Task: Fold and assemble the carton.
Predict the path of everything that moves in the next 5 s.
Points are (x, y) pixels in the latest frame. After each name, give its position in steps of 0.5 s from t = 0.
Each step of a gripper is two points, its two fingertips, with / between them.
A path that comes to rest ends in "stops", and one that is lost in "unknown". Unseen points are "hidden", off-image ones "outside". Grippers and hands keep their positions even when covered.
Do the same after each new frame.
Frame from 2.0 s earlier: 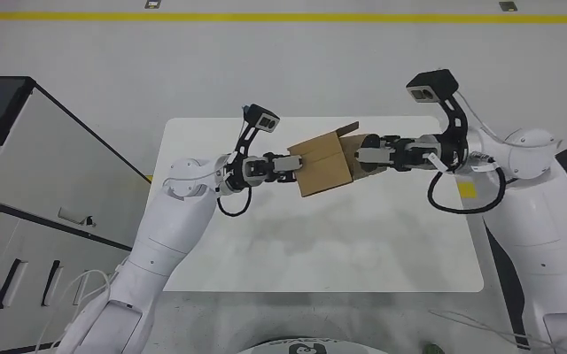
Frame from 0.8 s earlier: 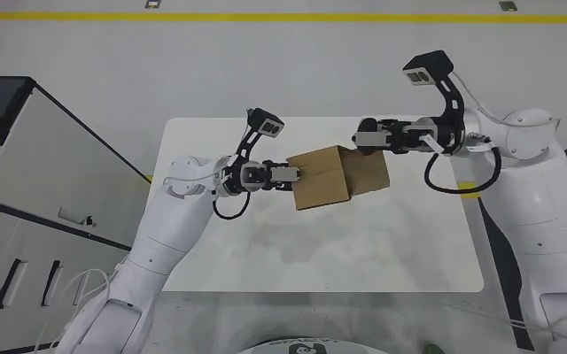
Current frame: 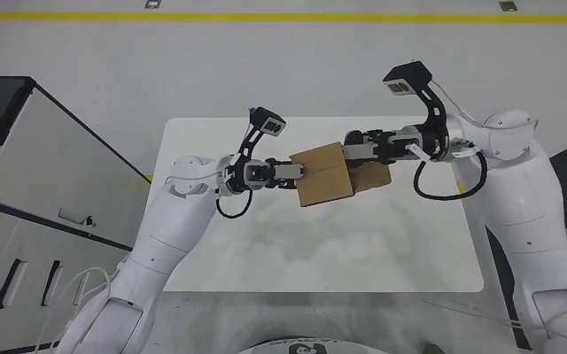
brown cardboard carton: (332, 173) (332, 172) (330, 170) (327, 167) (325, 165) (329, 167) (329, 168) (327, 168) (325, 166) stops
robot's left gripper: (325, 175)/(304, 173) (325, 175)/(303, 174) (319, 170)/(298, 168) (318, 168)/(297, 166) (320, 168)/(298, 168) (320, 170)/(299, 168) (320, 170)/(296, 170) (321, 172)/(292, 170) (316, 169)/(286, 168) stops
robot's right gripper: (339, 154)/(338, 154) (333, 156)/(332, 156) (355, 143)/(355, 143) (348, 158)/(348, 157) (333, 167)/(333, 167) (343, 163)/(343, 163) (416, 130)/(410, 129) (481, 110)/(415, 118) (432, 136)/(390, 152) (386, 145)/(358, 161) (388, 138)/(355, 153)

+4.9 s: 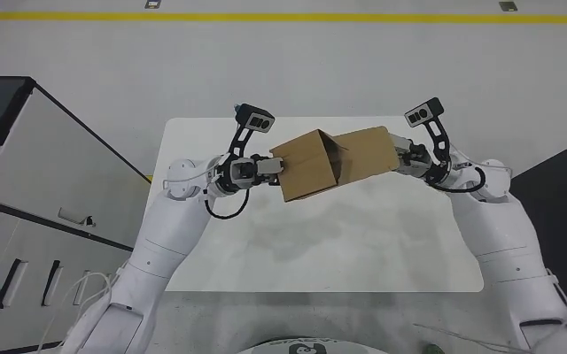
robot's left gripper: (315, 168)/(285, 166) (315, 167)/(285, 165) (314, 167)/(285, 164) (315, 168)/(287, 166) (317, 169)/(290, 167) (315, 168)/(290, 166) (314, 166)/(290, 165) (313, 165)/(294, 164) (312, 165)/(295, 165) (314, 166)/(299, 166) (315, 168)/(300, 168)
robot's right gripper: (387, 139)/(355, 154) (400, 138)/(358, 148) (401, 136)/(357, 145) (396, 136)/(355, 143) (377, 143)/(354, 147) (377, 140)/(359, 142) (370, 141)/(360, 142) (359, 145)/(353, 146) (349, 150)/(346, 151) (344, 153)/(344, 153) (346, 154)/(345, 154)

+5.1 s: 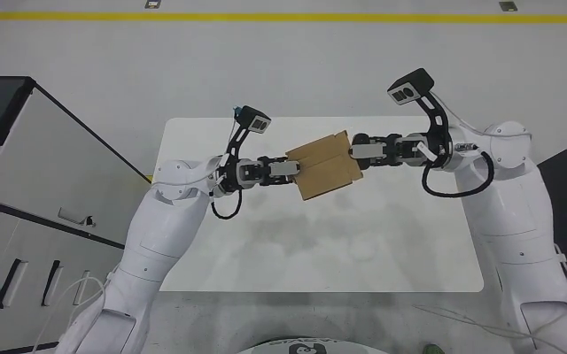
brown cardboard carton: (324, 165) (324, 166) (324, 168) (323, 170) (323, 173) (323, 175) (323, 176) (316, 169) (308, 162) (304, 150) (302, 134)
robot's left gripper: (316, 167)/(300, 168) (316, 169)/(301, 170) (316, 171)/(301, 172) (316, 171)/(300, 173) (318, 173)/(303, 175) (319, 174)/(304, 176) (320, 176)/(304, 178) (319, 174)/(302, 175) (311, 165)/(278, 160) (304, 148)/(260, 136) (310, 143)/(266, 129)
robot's right gripper: (346, 155)/(345, 155) (347, 154)/(347, 154) (351, 153)/(350, 153) (348, 157)/(348, 157) (343, 162)/(343, 162) (342, 165)/(342, 165) (341, 168)/(341, 168) (343, 162)/(343, 162) (418, 136)/(362, 147) (379, 182)/(353, 144) (367, 188)/(351, 135)

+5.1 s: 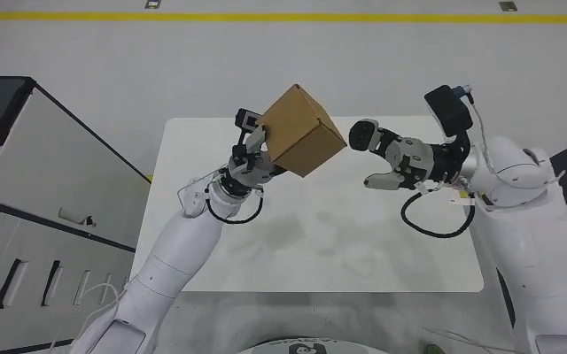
brown cardboard carton: (301, 131) (308, 134) (307, 132) (307, 129) (307, 129) (307, 130) (309, 127) (339, 113) (344, 120) (344, 132) (344, 142)
robot's left gripper: (310, 143)/(265, 129) (319, 147)/(271, 133) (319, 145)/(270, 130) (319, 142)/(268, 128) (318, 142)/(268, 129) (320, 143)/(269, 130) (327, 149)/(253, 131) (306, 144)/(227, 129) (299, 149)/(220, 134) (269, 154)/(238, 168) (243, 130)/(234, 165)
robot's right gripper: (365, 188)/(351, 132) (352, 190)/(335, 126) (336, 176)/(323, 108) (329, 173)/(316, 103) (327, 170)/(311, 103) (318, 157)/(308, 110) (323, 154)/(312, 105) (350, 137)/(337, 94) (358, 136)/(344, 94) (359, 163)/(350, 112) (355, 171)/(350, 117)

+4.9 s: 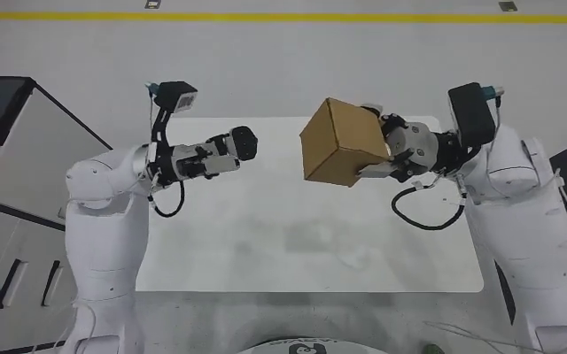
brown cardboard carton: (344, 142) (346, 141) (337, 124) (323, 112) (327, 106) (343, 91) (337, 103) (341, 118) (337, 117) (335, 102) (335, 83)
robot's left gripper: (257, 139)/(237, 166) (218, 103)/(224, 150) stops
robot's right gripper: (354, 169)/(348, 116) (358, 172)/(355, 118) (352, 145)/(346, 95) (336, 138)/(328, 86) (348, 127)/(325, 88) (369, 105)/(330, 88) (351, 129)/(337, 78) (347, 151)/(348, 83) (352, 154)/(363, 76) (344, 125)/(359, 50) (349, 110)/(357, 47)

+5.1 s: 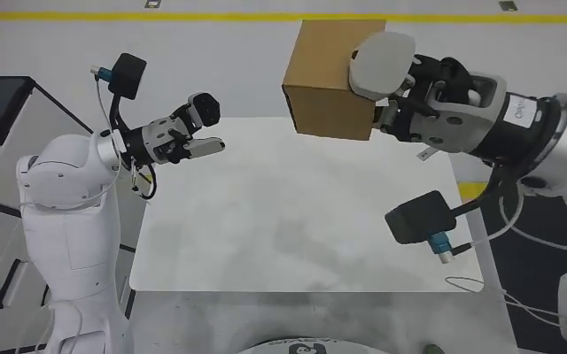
brown cardboard carton: (335, 80) (339, 79) (337, 89) (336, 99) (340, 105) (345, 107) (337, 114) (323, 128) (328, 128) (365, 88) (366, 90)
robot's right gripper: (350, 107)/(357, 51) (356, 102)/(359, 68) (369, 82)/(360, 88) (362, 87)/(350, 116) (364, 89)/(345, 148) (373, 88)/(356, 168) (361, 93)/(345, 169) (340, 124)/(343, 152) (340, 130)/(348, 141) (361, 111)/(400, 64) (359, 117)/(408, 59)

